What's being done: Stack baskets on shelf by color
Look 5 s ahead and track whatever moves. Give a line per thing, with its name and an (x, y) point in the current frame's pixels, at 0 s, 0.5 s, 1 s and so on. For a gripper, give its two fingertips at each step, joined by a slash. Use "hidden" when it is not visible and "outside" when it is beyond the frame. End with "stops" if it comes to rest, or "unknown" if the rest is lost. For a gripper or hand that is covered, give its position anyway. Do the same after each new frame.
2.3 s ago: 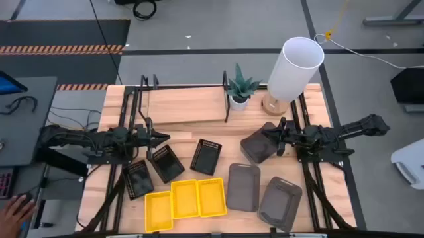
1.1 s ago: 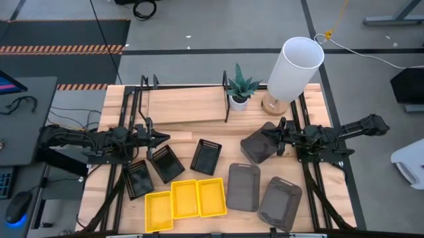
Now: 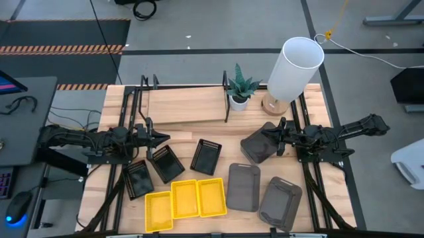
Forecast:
black basket: (138, 179) (138, 179) (138, 179) (138, 179) (138, 179) (138, 179) (137, 179) (136, 174) (134, 167) (145, 160) (157, 153)
left gripper: (170, 136)/(170, 138) (168, 148)/(165, 151) (158, 158)/(147, 164) (148, 165)/(134, 169) (147, 168)/(134, 171) (149, 170)/(139, 174) (148, 172)/(143, 174) (146, 169)/(143, 169) (144, 161)/(142, 161) (155, 153)/(152, 154) (165, 146)/(162, 147)

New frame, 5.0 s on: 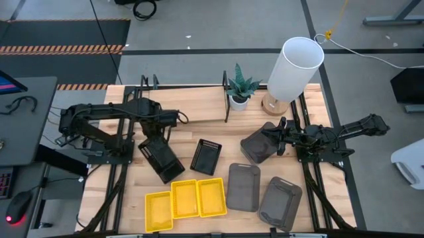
black basket: (157, 153) (158, 159) (160, 163) (164, 165) stops
left gripper: (165, 146)/(162, 147) (167, 152)/(165, 153) (170, 157)/(167, 158) (174, 159)/(171, 160) (180, 158)/(171, 160) (189, 155)/(180, 157) (199, 153)/(188, 154) (201, 153)/(191, 153) (202, 154)/(192, 153) (200, 155)/(195, 154) (200, 155)/(197, 155)

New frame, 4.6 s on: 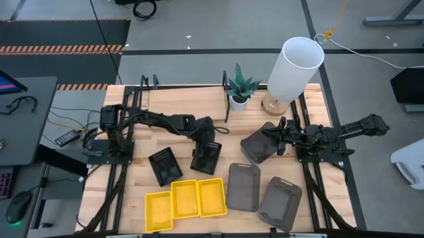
black basket: (206, 157) (209, 156) (208, 151) (198, 149) (185, 154) (173, 160) (165, 164) stops
left gripper: (199, 155)/(195, 155) (200, 155)/(197, 155) (199, 151)/(196, 151) (187, 149)/(184, 149) (175, 155)/(172, 156) (162, 162)/(160, 163) (155, 167)/(153, 167) (156, 168)/(153, 169) (157, 167)/(151, 169) (158, 166)/(150, 169) (158, 163)/(148, 165)

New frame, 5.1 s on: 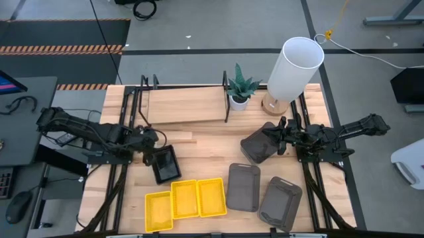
black basket: (165, 165) (165, 164) (165, 164) (165, 164) (165, 164) (165, 162) (166, 157) (173, 142) (182, 126) (192, 114) (201, 102)
black basket: (165, 166) (165, 165) (165, 165) (165, 165) (165, 165) (165, 163) (166, 157) (173, 142) (182, 127) (192, 115) (201, 102)
black basket: (164, 164) (164, 163) (164, 163) (164, 163) (164, 163) (164, 161) (166, 156) (173, 141) (182, 126) (192, 113) (201, 101)
left gripper: (158, 163)/(148, 165) (158, 165)/(149, 167) (158, 171)/(148, 173) (161, 174)/(156, 182) (165, 175)/(163, 185) (166, 176)/(166, 181) (167, 173)/(167, 175) (172, 158)/(172, 160) (181, 141)/(181, 144) (191, 128)/(191, 131) (201, 115)/(201, 118)

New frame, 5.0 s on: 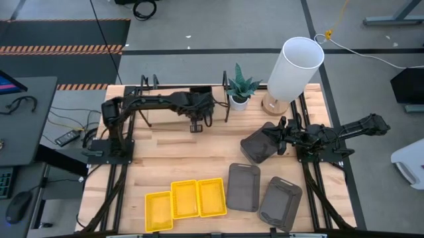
black basket: (201, 102) (209, 102) stops
black basket: (201, 102) (209, 103) stops
black basket: (201, 101) (209, 102) stops
left gripper: (201, 115)/(201, 118) (208, 115)/(208, 118) (211, 114)/(211, 120) (208, 118)/(208, 128) (193, 144)/(192, 154) (180, 180)/(176, 189) (162, 191)/(160, 202) (159, 191)/(158, 201) (156, 190)/(156, 200) (156, 192)/(156, 195) (152, 194)/(152, 196)

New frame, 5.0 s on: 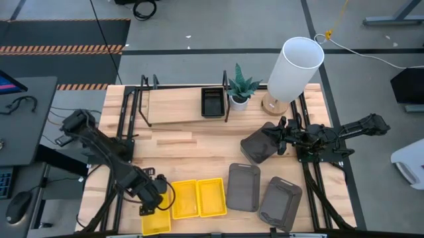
yellow basket: (156, 214) (165, 207) (175, 201) (182, 196) (183, 199) stops
yellow basket: (212, 197) (212, 197) (212, 197) (212, 197) (212, 197) (212, 197) (212, 197) (212, 197) (210, 197) (199, 199) (188, 200)
left gripper: (152, 194)/(152, 196) (161, 188)/(162, 190) (170, 182)/(171, 185) (178, 177)/(178, 180) (179, 180)/(179, 184) (183, 179)/(183, 188) (195, 176)/(196, 186) (204, 176)/(205, 185) (204, 177)/(205, 184) (195, 179)/(195, 184) (186, 180)/(186, 184)

